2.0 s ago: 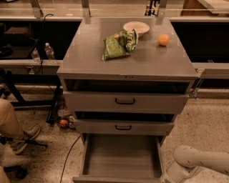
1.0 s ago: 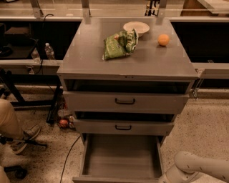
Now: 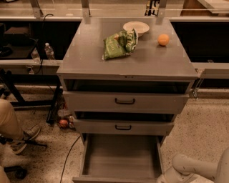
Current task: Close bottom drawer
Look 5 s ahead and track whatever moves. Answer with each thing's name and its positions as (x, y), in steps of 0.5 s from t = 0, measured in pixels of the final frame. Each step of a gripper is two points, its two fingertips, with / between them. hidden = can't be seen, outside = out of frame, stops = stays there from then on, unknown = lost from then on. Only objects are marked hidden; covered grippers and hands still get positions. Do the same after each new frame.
grey drawer with black handle: (122, 159) (122, 159) (122, 159) (122, 159) (122, 159) (122, 159) (122, 158) (122, 157) (122, 155) (122, 154) (122, 153)

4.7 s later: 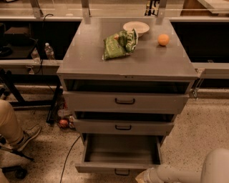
grey drawer with black handle: (122, 153) (122, 153) (123, 151) (122, 149) (122, 147) (122, 146) (122, 146) (122, 144) (122, 142) stops
robot gripper with yellow fingers: (136, 179)/(137, 177) (135, 177)/(137, 175) (135, 174)/(137, 172) (135, 171)/(137, 168) (135, 167)/(136, 165) (134, 164)/(135, 162) (133, 162)/(135, 159) (133, 157)/(135, 155) (133, 154)/(135, 152) (133, 150)/(135, 148) (135, 153)/(137, 150)

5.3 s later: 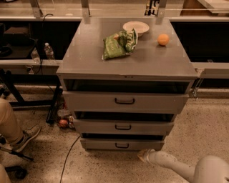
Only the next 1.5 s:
robot gripper with yellow fingers: (137, 155)/(139, 153) (139, 162)/(140, 159) (138, 165)/(139, 162) (137, 166)/(138, 164)

